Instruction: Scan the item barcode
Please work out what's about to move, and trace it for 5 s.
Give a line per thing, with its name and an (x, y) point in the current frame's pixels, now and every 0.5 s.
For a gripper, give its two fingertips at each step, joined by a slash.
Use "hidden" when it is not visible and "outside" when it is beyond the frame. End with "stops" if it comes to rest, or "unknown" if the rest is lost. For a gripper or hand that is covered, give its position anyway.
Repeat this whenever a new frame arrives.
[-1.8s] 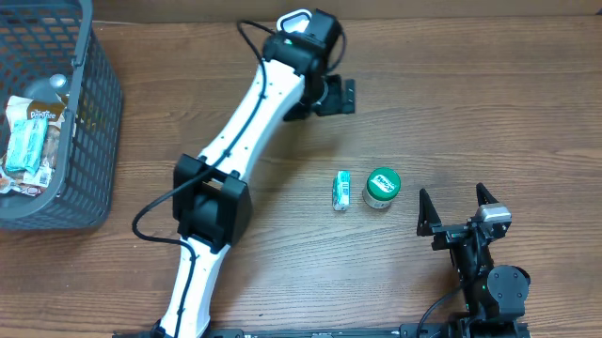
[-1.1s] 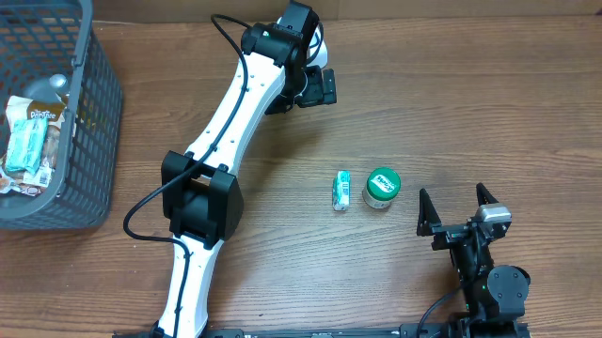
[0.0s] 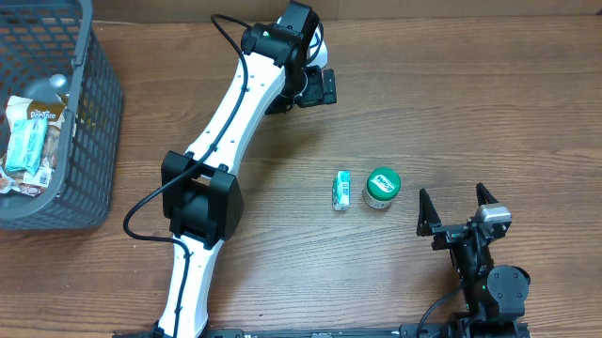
yellow bottle with silver cap: (68, 98) (68, 98) (68, 98) (68, 98) (68, 98) (68, 98) (68, 98) (68, 98) hidden hidden (55, 89)
robot's left gripper: (287, 108)/(329, 99) (286, 108)/(329, 99) (280, 95)/(322, 85) (207, 14)/outside outside outside/(43, 22) (9, 93)/(53, 64) (39, 103)/(77, 80) (64, 101)/(78, 92) (43, 87)/(56, 78) (10, 79)/(27, 67)

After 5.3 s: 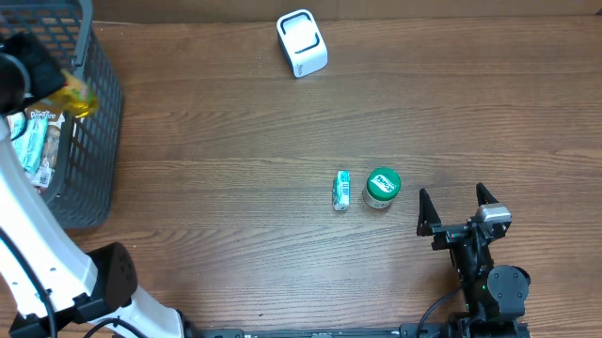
yellow bottle with silver cap: (70, 93) (211, 101) (279, 142) (310, 177) stops
robot's left gripper: (39, 80)/(58, 68) (193, 81)/(212, 77) (293, 129)/(310, 129) (304, 155)/(318, 155) (295, 164)/(333, 162) (301, 147)/(349, 148) (259, 109)/(314, 116) (155, 103)/(216, 103) (41, 96)/(108, 65) outside/(39, 64) outside/(31, 74)

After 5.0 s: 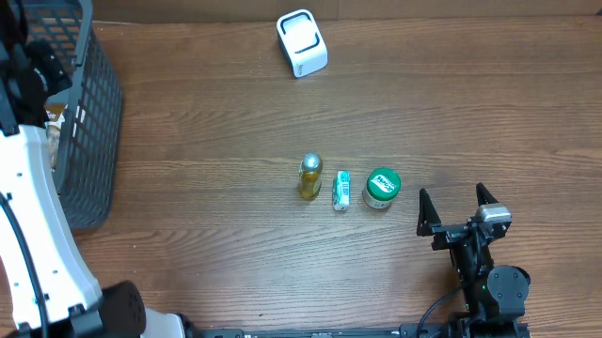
beige and brown snack pouch: (34, 146) (34, 146) (34, 146) (34, 146) (34, 146) (34, 146) (36, 146) (40, 146) (42, 146) (45, 146) (68, 142)
teal wrapped packet: hidden (26, 145) (26, 145) (26, 145) (26, 145) hidden hidden hidden hidden hidden (42, 135)
robot's left gripper: outside/(31, 74) outside/(8, 96) outside/(13, 113) outside/(29, 120) outside/(48, 133) (17, 155)/(66, 145) (12, 172)/(59, 158) (13, 173)/(59, 157) (21, 171)/(53, 160) (30, 163)/(43, 157) outside

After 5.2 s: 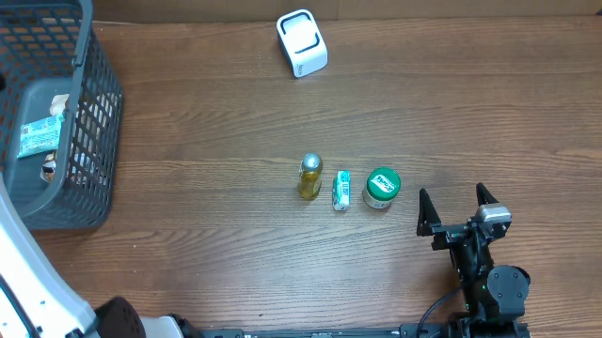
beige and brown snack pouch: (77, 140) (77, 140) (77, 140) (77, 140) (76, 143) (78, 147) (83, 147) stops
teal wrapped packet: (42, 135) (42, 135) (42, 135) (42, 137) (42, 143) (41, 148) hidden (63, 155) stops
robot's left gripper: outside outside/(32, 91) (48, 140)/(65, 102) (54, 150)/(67, 121) (54, 146)/(54, 145) (58, 139)/(59, 138) (69, 165)/(97, 148) (48, 141)/(90, 114) (50, 166)/(87, 134) (51, 177)/(84, 143) (60, 183)/(92, 150)

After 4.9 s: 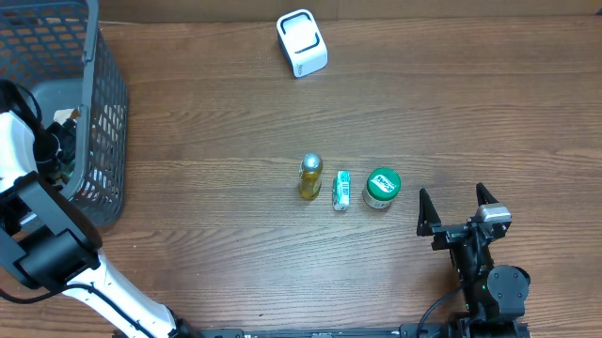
beige and brown snack pouch: (81, 151) (81, 151) (81, 151) (51, 104) (91, 83) (190, 133) (227, 180) (252, 210) (256, 212) stops
teal wrapped packet: (62, 158) hidden (62, 161) hidden hidden (149, 113) (200, 176) (229, 215) (224, 218) (220, 221) hidden
robot's left gripper: (58, 181)/(90, 149) (68, 178)/(92, 154) (84, 167)/(88, 164) outside (57, 78)/(64, 74) (189, 160)/(195, 156) (217, 212)/(221, 208) (223, 221)/(236, 210) (206, 237)/(245, 210) (196, 202)/(237, 188) (220, 211)/(226, 209)

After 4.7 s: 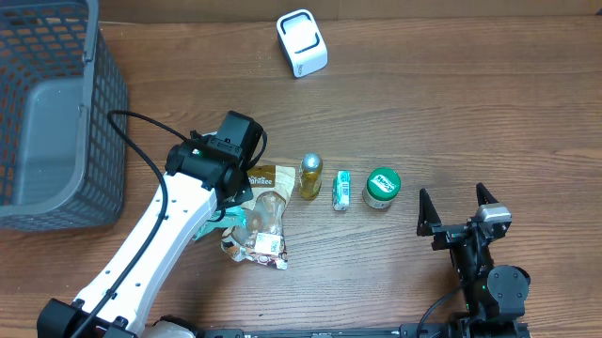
teal wrapped packet: (220, 221) hidden (222, 218) (222, 217) (216, 213) (210, 207) stops
robot's left gripper: (214, 197)/(222, 195) (218, 234)/(223, 233) (203, 235)/(208, 233) (208, 225)/(212, 223) (193, 211)/(198, 208) (176, 172)/(192, 165) (155, 157)/(156, 156) (123, 161)/(123, 161) (120, 151)/(122, 150) (115, 120)/(139, 109) (105, 125)/(152, 103)

